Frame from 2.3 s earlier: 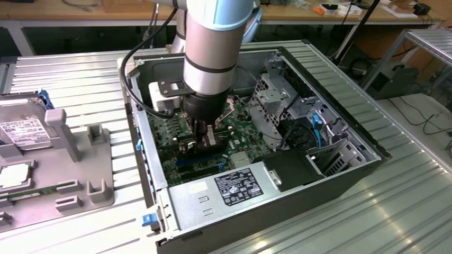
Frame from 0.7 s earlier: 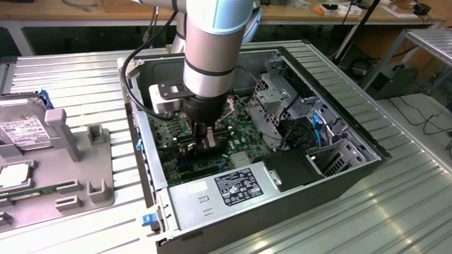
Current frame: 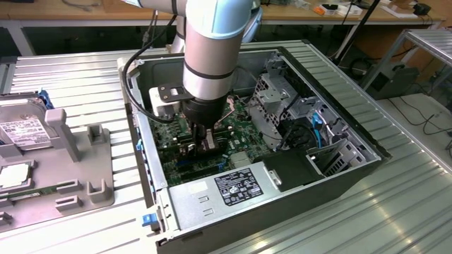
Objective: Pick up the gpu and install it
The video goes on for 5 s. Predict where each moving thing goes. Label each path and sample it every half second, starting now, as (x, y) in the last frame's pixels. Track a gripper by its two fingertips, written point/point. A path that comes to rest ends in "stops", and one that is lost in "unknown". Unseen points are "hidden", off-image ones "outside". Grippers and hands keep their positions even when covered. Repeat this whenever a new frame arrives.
robot gripper: (202, 151)/(200, 146) (202, 151)/(199, 146) (201, 150)/(199, 145) (201, 148)/(199, 143) (201, 146)/(199, 141) (201, 146)/(199, 140) (201, 147)/(199, 141) (202, 148)/(200, 142) (203, 143)/(201, 137) stops

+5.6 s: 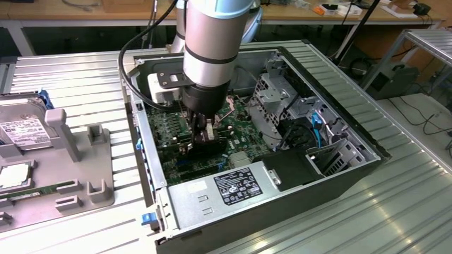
robot gripper: (203, 143)/(201, 136) (203, 143)/(201, 136) (203, 143)/(201, 136) (203, 142)/(201, 135) (203, 141)/(201, 134) (202, 139)/(200, 133) (200, 136)/(198, 131) (195, 136)/(193, 131) (190, 137)/(188, 131) (184, 137)/(182, 132) (178, 138)/(177, 132)

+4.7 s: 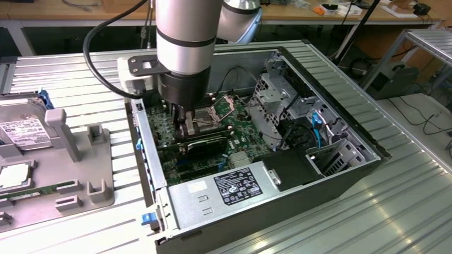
robot gripper: (182, 138)/(180, 132) (176, 138)/(175, 132) (171, 138)/(170, 132) (167, 138)/(166, 133) (165, 138)/(163, 133) (163, 138)/(162, 133) stops

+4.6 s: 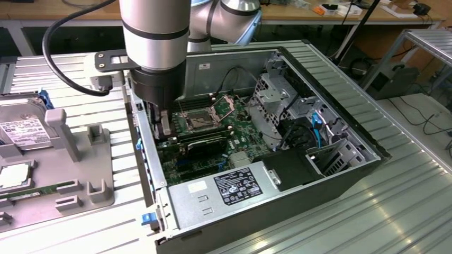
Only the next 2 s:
robot gripper: (159, 139)/(157, 133) (162, 139)/(160, 133) (164, 139)/(163, 133) (167, 138)/(165, 133) (169, 138)/(167, 133)

